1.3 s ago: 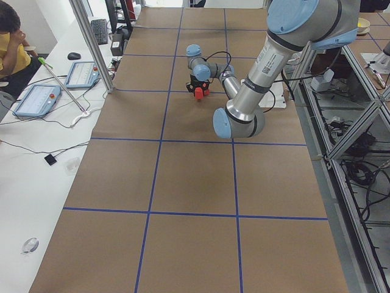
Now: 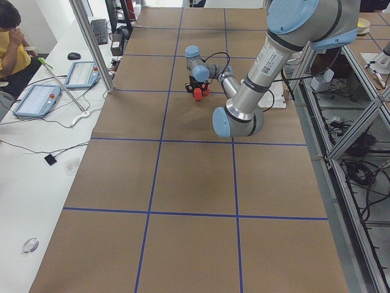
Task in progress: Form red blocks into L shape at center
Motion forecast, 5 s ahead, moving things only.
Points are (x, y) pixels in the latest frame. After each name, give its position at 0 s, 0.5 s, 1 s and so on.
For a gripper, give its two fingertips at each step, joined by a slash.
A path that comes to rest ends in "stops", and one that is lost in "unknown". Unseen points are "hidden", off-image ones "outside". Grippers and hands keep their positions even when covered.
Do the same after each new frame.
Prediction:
robot's left gripper: (194, 97)/(202, 96) (194, 97)/(201, 96) (192, 97)/(202, 96) (190, 95)/(203, 93) (186, 88)/(200, 87) (161, 102)/(176, 99) (145, 142)/(158, 132) (149, 195)/(158, 177) (166, 218)/(170, 195) (169, 216)/(173, 193) (167, 215)/(172, 192)

